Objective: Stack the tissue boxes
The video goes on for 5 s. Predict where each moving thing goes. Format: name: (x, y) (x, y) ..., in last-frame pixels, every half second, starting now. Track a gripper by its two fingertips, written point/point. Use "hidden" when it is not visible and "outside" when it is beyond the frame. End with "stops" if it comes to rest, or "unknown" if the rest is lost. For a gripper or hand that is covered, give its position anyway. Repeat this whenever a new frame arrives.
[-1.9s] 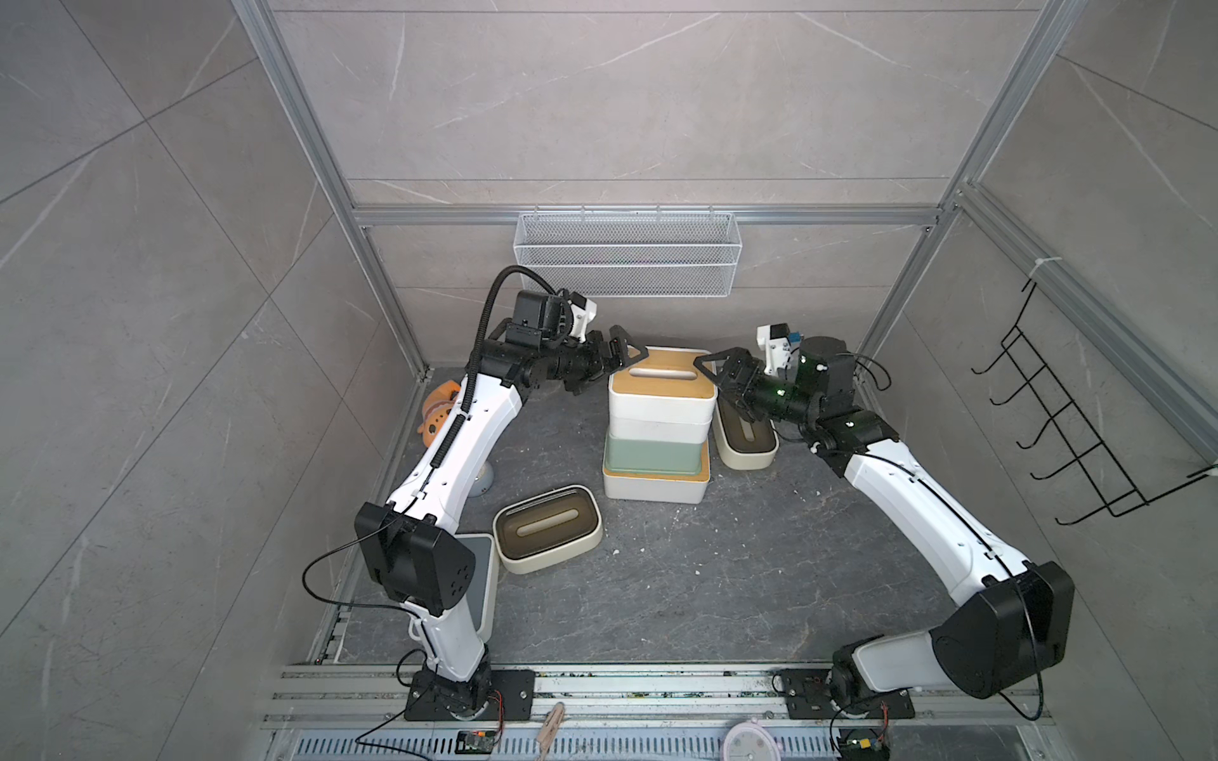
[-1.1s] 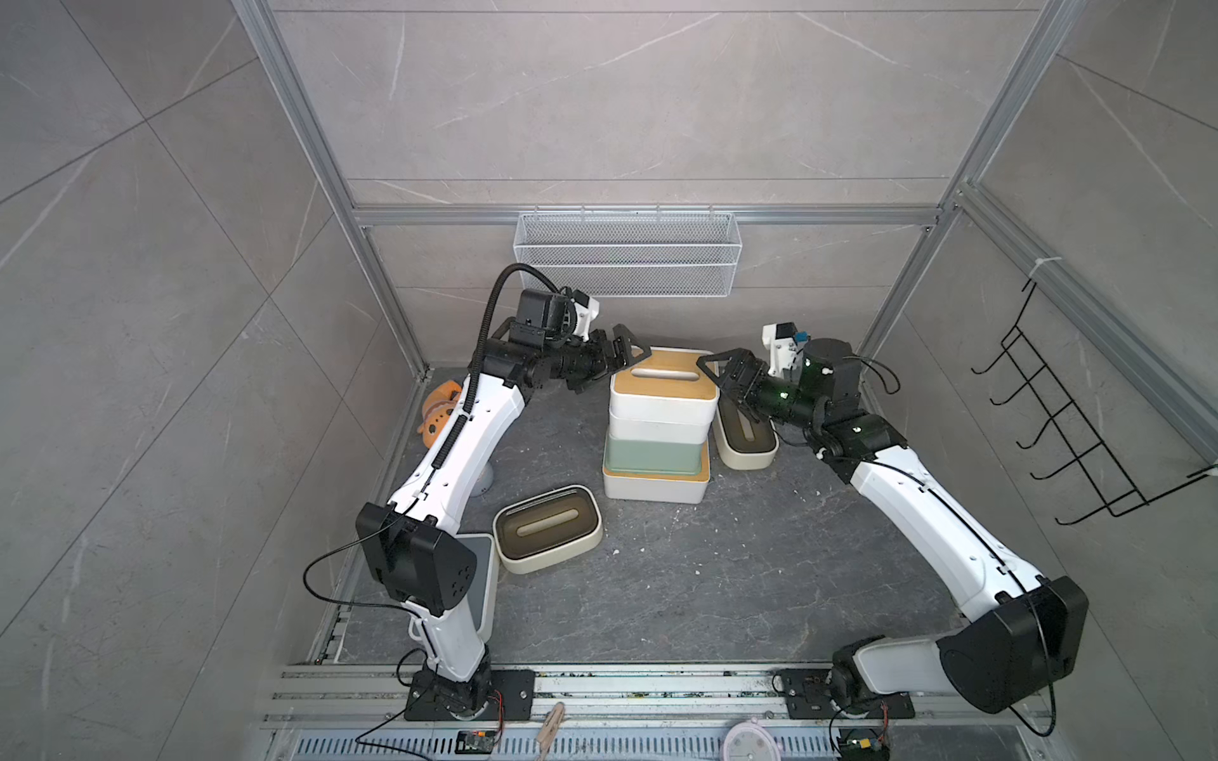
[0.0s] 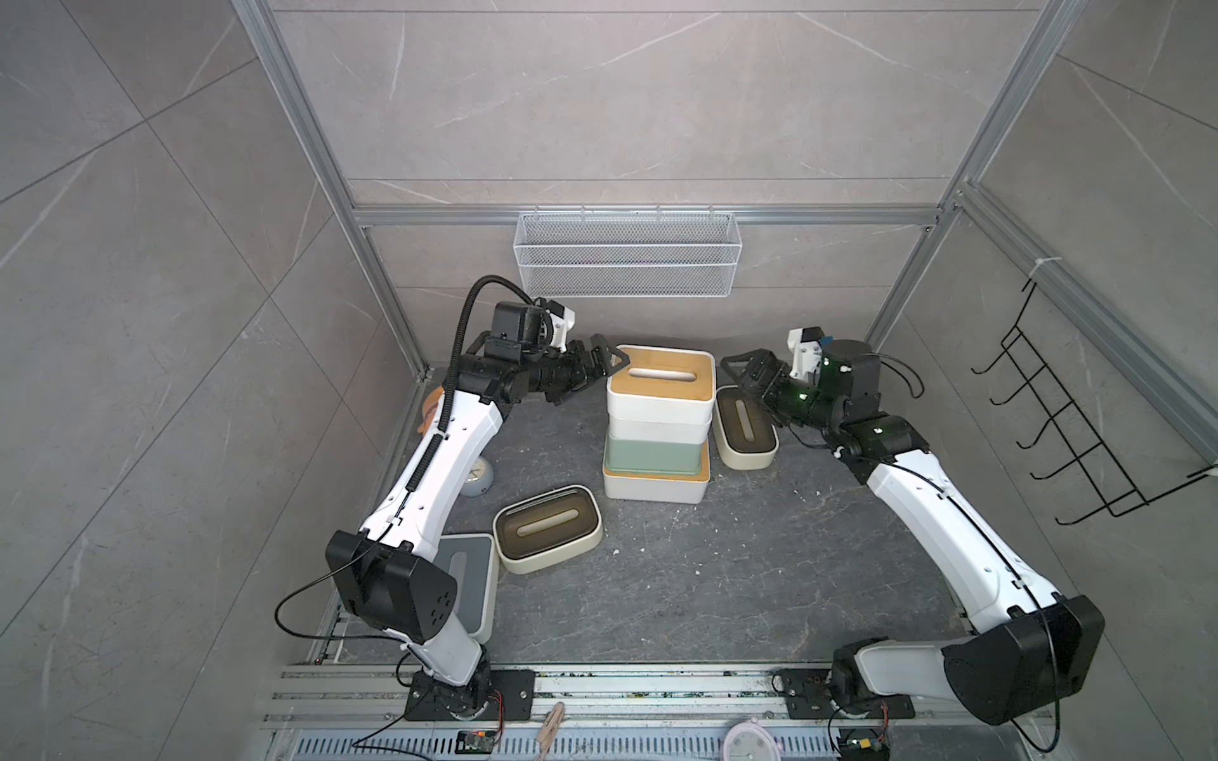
robot's left gripper: (590, 382)/(627, 360) (578, 392)/(599, 377) (585, 403)/(597, 393) (589, 411)/(601, 402) (595, 415)/(607, 407) (587, 413)/(599, 405) (588, 397)/(602, 389) (590, 400)/(604, 393) (563, 397)/(583, 389) (487, 512)/(538, 491) (454, 581)/(500, 542)
robot's right gripper: (723, 362)/(747, 390) (734, 402)/(743, 413) (714, 412)/(721, 419) (710, 409)/(716, 416) (707, 404)/(713, 411) (708, 405)/(715, 413) (714, 400)/(722, 407) (710, 401)/(719, 408) (717, 397)/(726, 405) (730, 418)/(752, 433) (724, 447)/(756, 466)

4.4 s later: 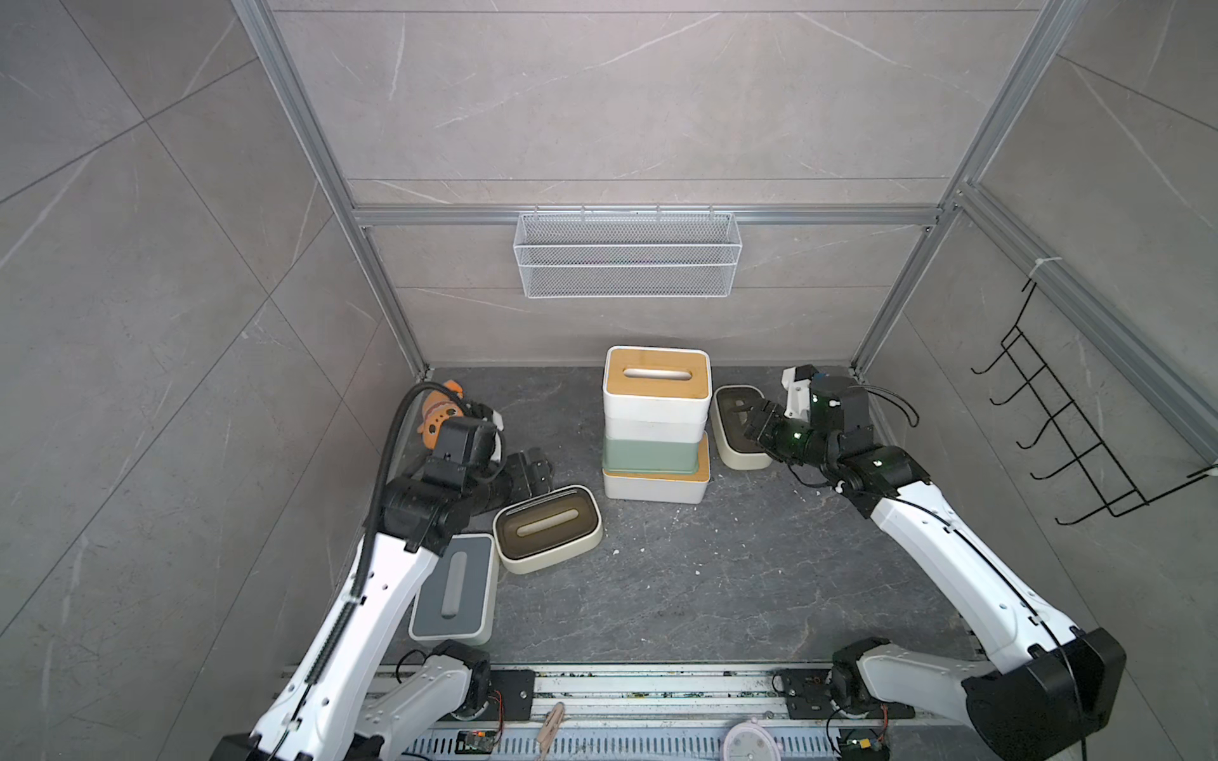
white tissue box with grey lid: (455, 588) (455, 588) (455, 588) (463, 590) (479, 594) (486, 593) (489, 590) (489, 590) (488, 585) (483, 569) (472, 545)
robot's left gripper: (501, 484)/(552, 467) (459, 576)/(506, 539) (449, 590)/(486, 545) (466, 582)/(496, 536) (489, 581)/(518, 542) (499, 579)/(522, 553) (496, 585)/(527, 556) (502, 588)/(531, 564) (510, 580)/(530, 563) (504, 580)/(525, 564) (491, 553)/(513, 538)
robot's right gripper: (728, 412)/(747, 426) (724, 442)/(757, 462) (720, 461)/(752, 480) (716, 463)/(746, 483) (712, 467)/(741, 487) stops

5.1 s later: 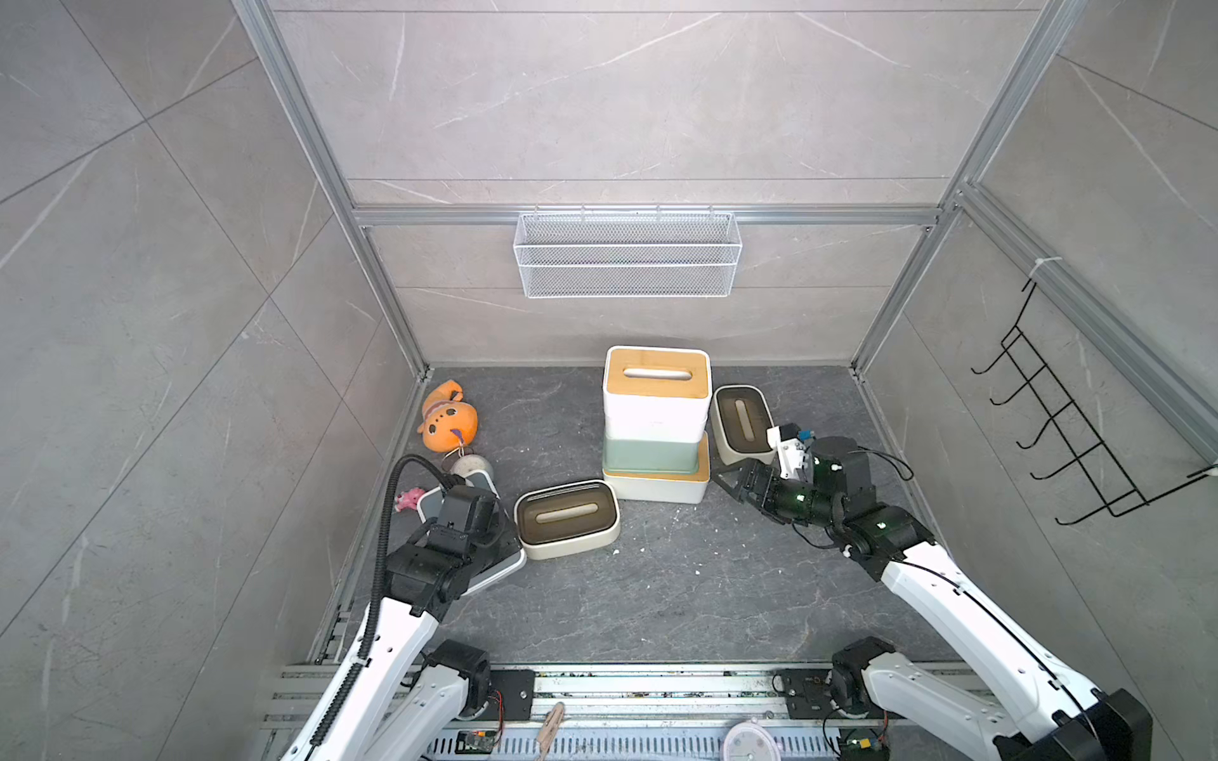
white tissue box with grey lid: (470, 540) (527, 498) (606, 498) (654, 512) (658, 512) stops
robot's left gripper: (490, 541)/(513, 527) (538, 514)/(560, 513) (606, 525)/(621, 541) (646, 536)/(657, 558) (653, 537)/(662, 561) (651, 540)/(660, 564) (651, 541)/(660, 566) (652, 542)/(660, 566) (651, 543)/(660, 568) (648, 537)/(659, 567) (639, 520)/(655, 558)
robot's right gripper: (712, 474)/(740, 491) (717, 464)/(745, 480) (715, 462)/(739, 476) (696, 480)/(716, 486) (681, 494)/(705, 499) (679, 507)/(703, 511) (686, 510)/(707, 513) stops

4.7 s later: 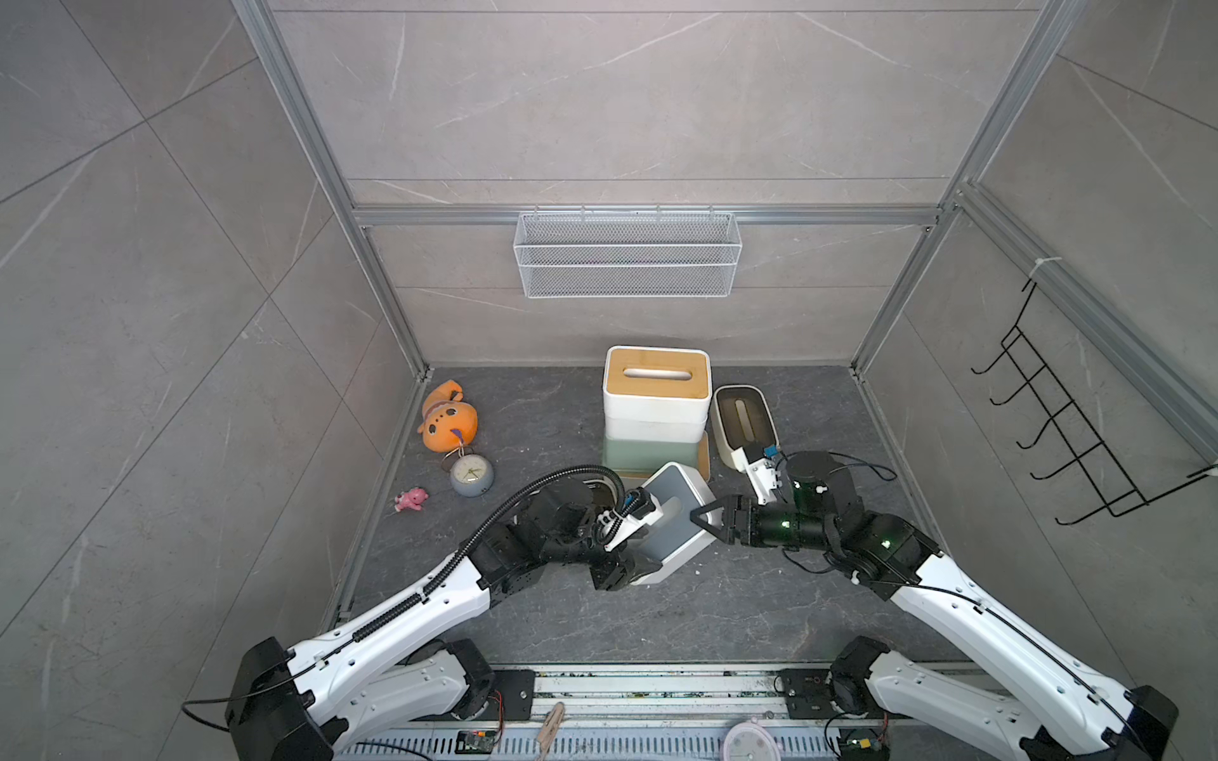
white tissue box with grey lid: (664, 521) (664, 513) (658, 449) (651, 359) (664, 323) (663, 331) (657, 345) (657, 350) stops
robot's left gripper: (647, 534)/(659, 566) (613, 492)/(644, 546) (514, 466)/(571, 499) (508, 469)/(566, 497) (526, 473)/(581, 504) (537, 477)/(589, 511) stops
robot's right gripper: (692, 516)/(711, 519) (692, 513)/(712, 516) (699, 452)/(714, 457) (688, 359)/(700, 374) (711, 320)/(719, 345) (705, 330)/(708, 358) (697, 340)/(700, 368) (696, 342)/(699, 370) (696, 337)/(700, 373) (693, 345)/(703, 384) (694, 350)/(710, 387)

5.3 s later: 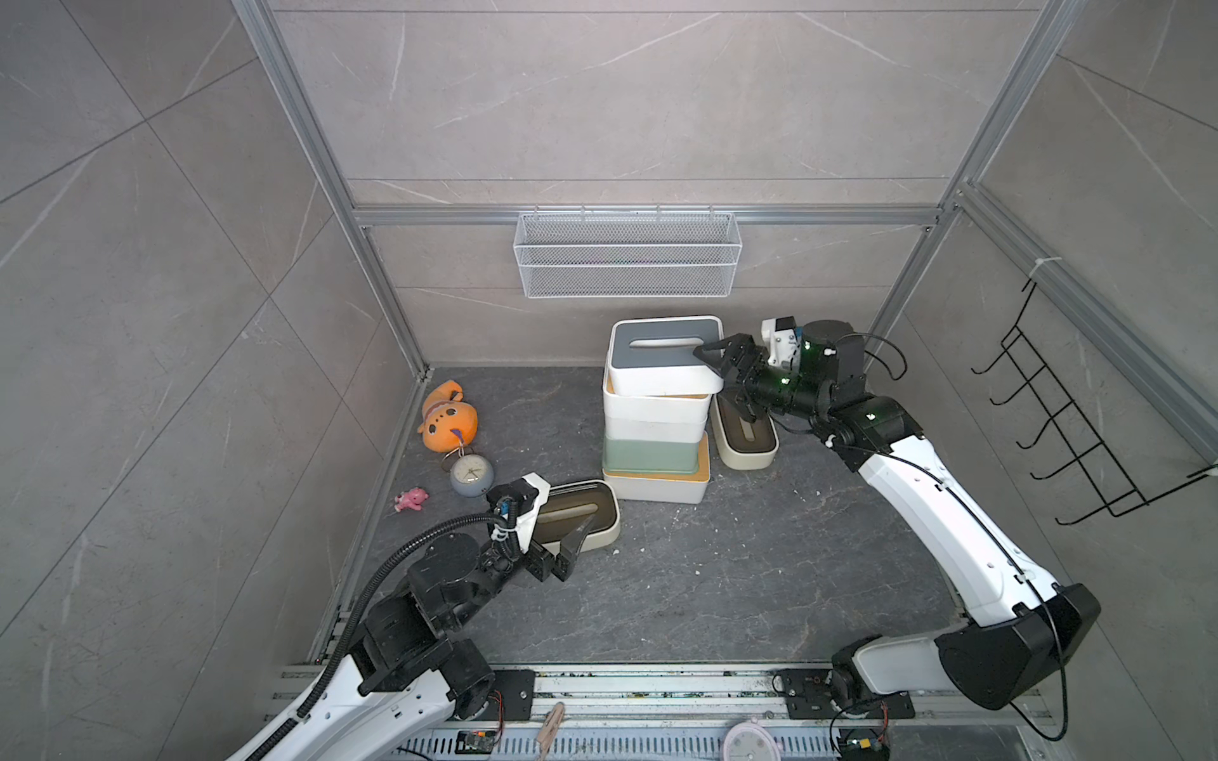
robot's left gripper: (544, 479)/(594, 516) (544, 479)/(594, 516) (544, 479)/(594, 516) (544, 479)/(594, 516) (550, 480)/(599, 518) (552, 481)/(600, 520) (554, 482)/(601, 520) (554, 482)/(602, 521) (552, 467)/(604, 498) (541, 390)/(595, 393) (558, 360)/(601, 352)

